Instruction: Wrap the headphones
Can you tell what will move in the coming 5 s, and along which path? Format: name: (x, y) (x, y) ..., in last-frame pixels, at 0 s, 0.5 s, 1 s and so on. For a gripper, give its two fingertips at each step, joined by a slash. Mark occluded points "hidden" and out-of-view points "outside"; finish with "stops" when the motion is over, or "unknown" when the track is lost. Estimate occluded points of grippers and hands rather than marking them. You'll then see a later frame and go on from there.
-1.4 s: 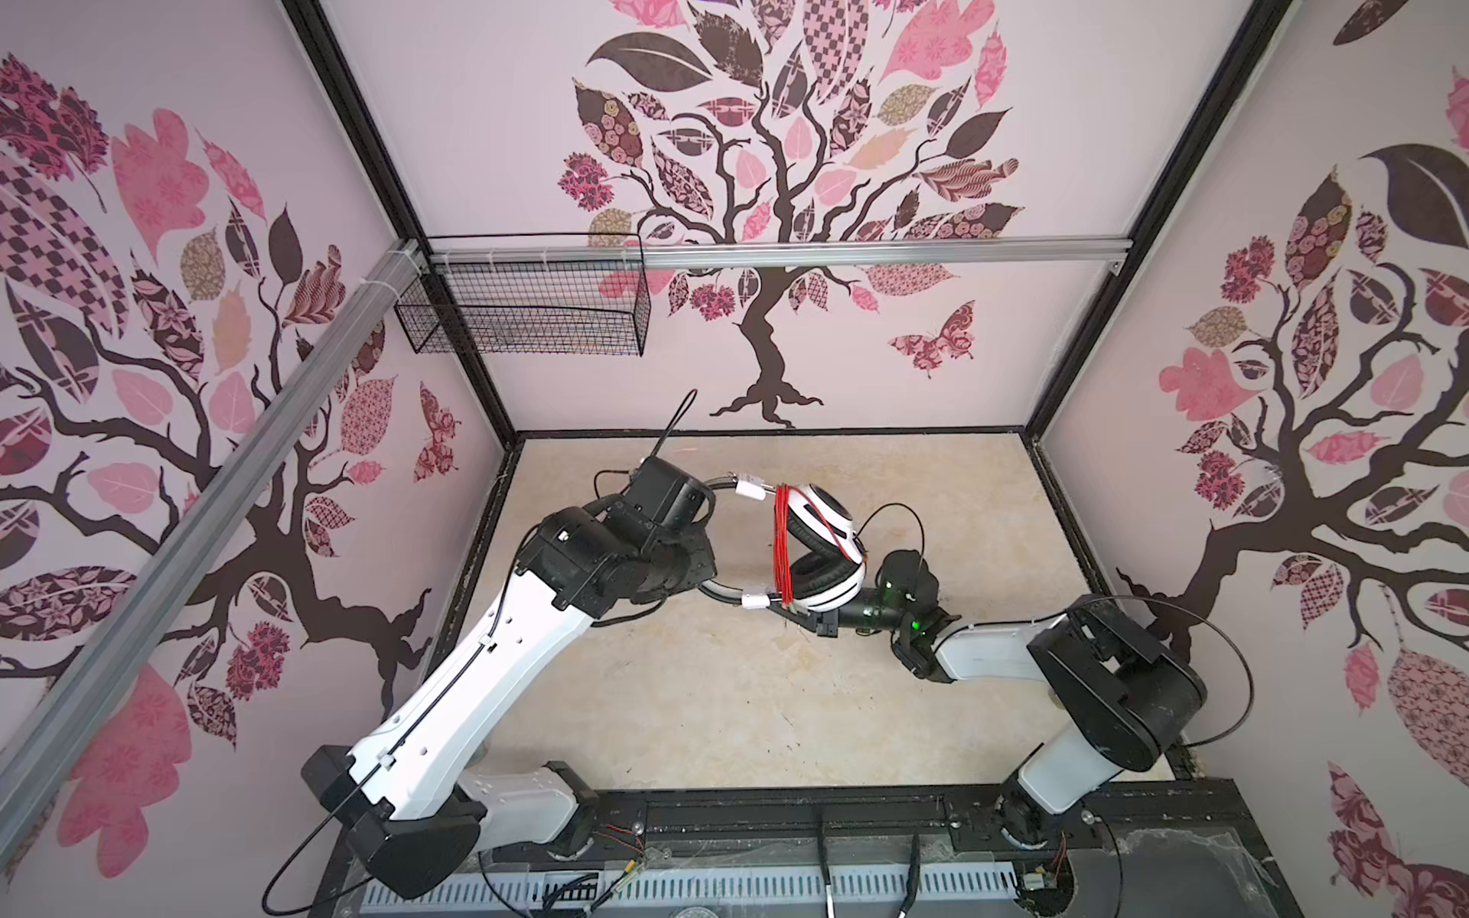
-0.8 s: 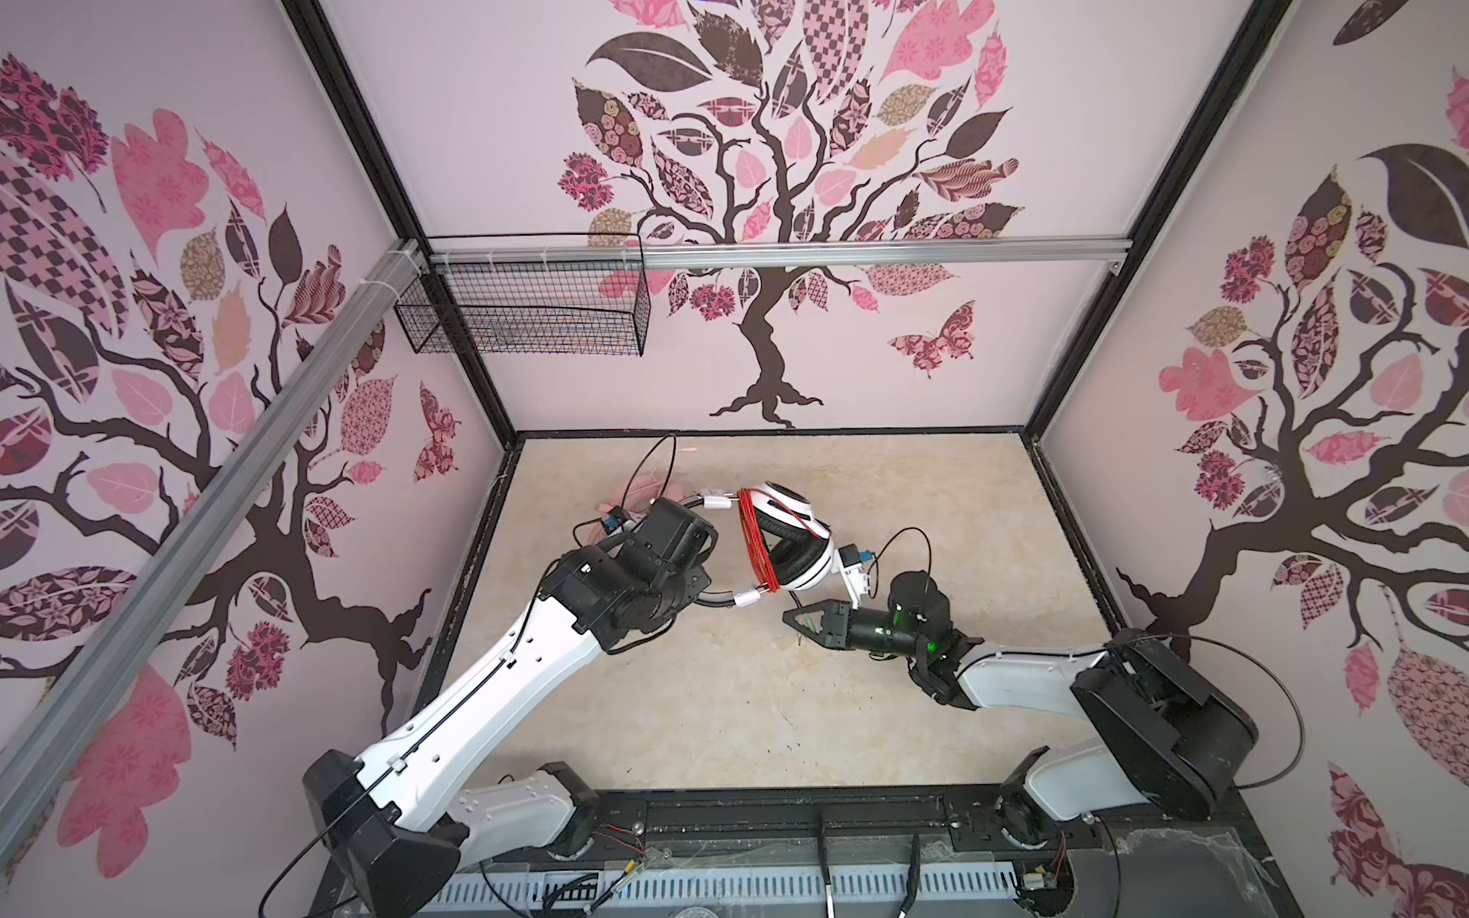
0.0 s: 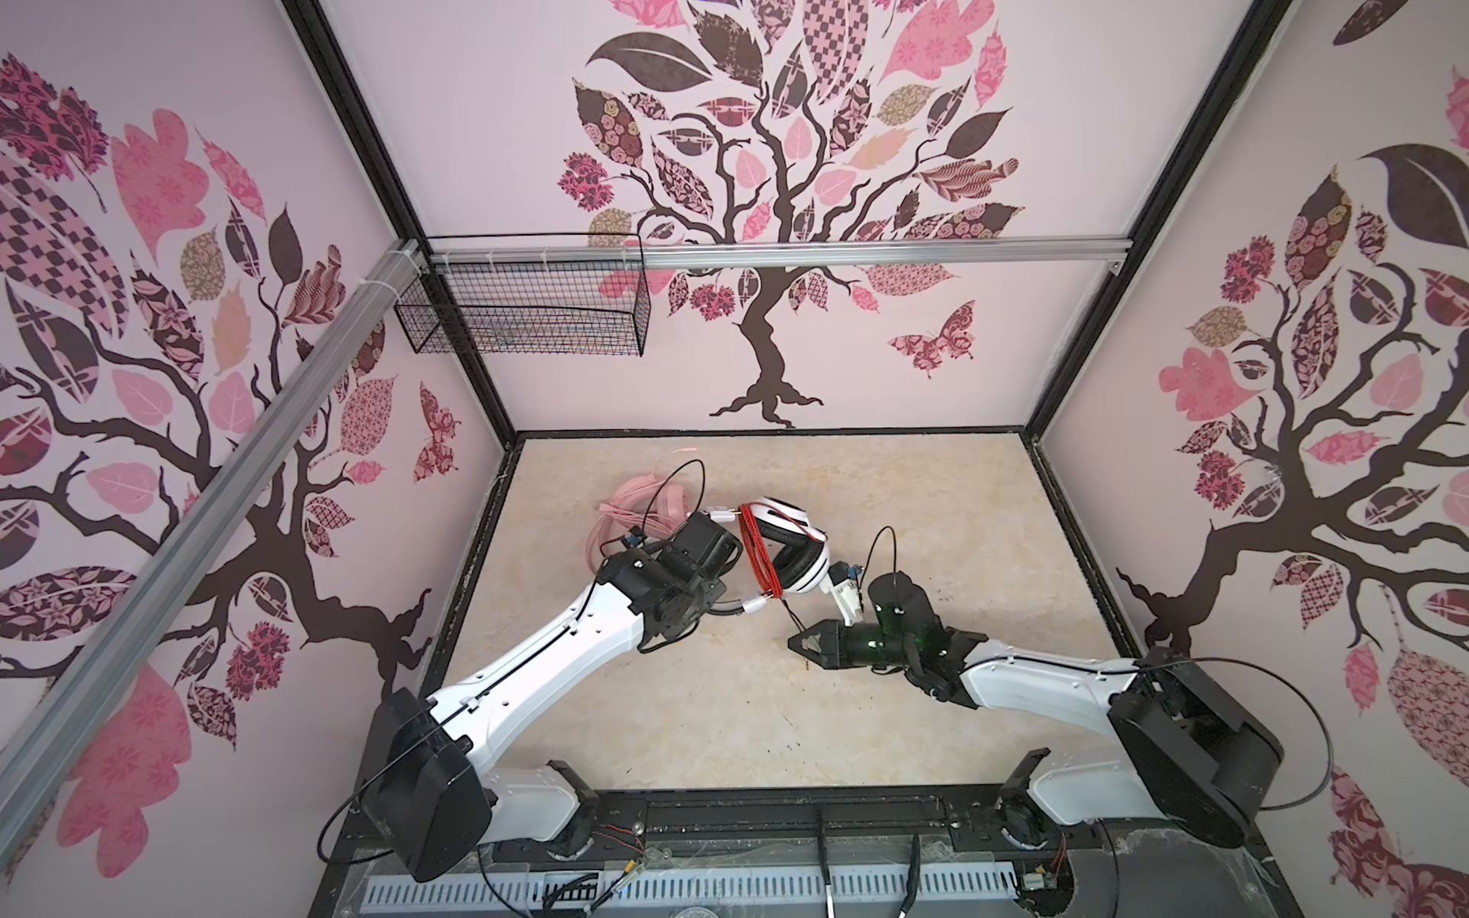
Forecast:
white and black headphones with red cable: (755, 558) (755, 577) (767, 588) stops
robot's left gripper: (692, 596)/(693, 595) (695, 617)/(696, 616) (703, 635)/(704, 635) (724, 636)/(729, 632) (713, 629)/(744, 611) (702, 588)/(735, 569) (662, 579)/(717, 556) (620, 562)/(670, 534) (576, 559)/(627, 534) (545, 556)/(608, 546) (563, 572)/(618, 564)
robot's right gripper: (789, 644)/(791, 644) (801, 630)/(804, 630) (787, 643)/(791, 643) (799, 644)/(803, 644) (806, 623)/(809, 623) (761, 597)/(779, 594) (769, 561)/(790, 558) (924, 498)/(970, 509) (932, 547)/(993, 547) stops

